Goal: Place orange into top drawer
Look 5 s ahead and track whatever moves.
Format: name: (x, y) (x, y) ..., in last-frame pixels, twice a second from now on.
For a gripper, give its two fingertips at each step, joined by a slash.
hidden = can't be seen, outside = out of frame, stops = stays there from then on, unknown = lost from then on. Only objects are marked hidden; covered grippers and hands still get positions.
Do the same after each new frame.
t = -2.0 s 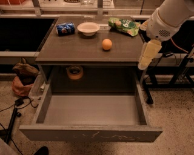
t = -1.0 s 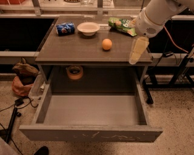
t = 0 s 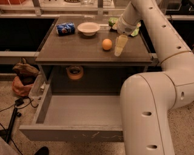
orange: (107, 44) (107, 44) (107, 44) (107, 44) (108, 43) (110, 42) (113, 41) (115, 40) (115, 43) (120, 51) (116, 68)
white robot gripper with yellow fingers: (117, 55)/(113, 27) (114, 55)/(109, 28) (109, 56)/(104, 30) (107, 52)/(104, 36) (107, 50)/(105, 38) (109, 49)/(107, 37) (111, 47)/(109, 36) (113, 47)/(112, 35) (113, 50)/(112, 38) (117, 59)/(116, 45) (114, 76)/(112, 62)

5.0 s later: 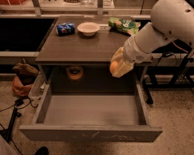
orange: (116, 68) (112, 75) (108, 83) (104, 88) (97, 93) (91, 96) (87, 94) stops
white robot gripper with yellow fingers: (114, 76)/(112, 62) (110, 83)/(108, 69) (106, 90)/(105, 77) (102, 96)/(101, 82) (95, 100)/(94, 87) (88, 102)/(88, 90) (84, 101)/(86, 89) (84, 100)/(86, 88) (84, 100)/(86, 88) (84, 100)/(88, 84) (84, 105)/(90, 81)

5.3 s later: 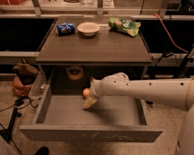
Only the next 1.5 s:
white robot gripper with yellow fingers: (84, 108)/(92, 78) (93, 111)/(107, 80) (110, 119)/(134, 86) (124, 126)/(156, 92)

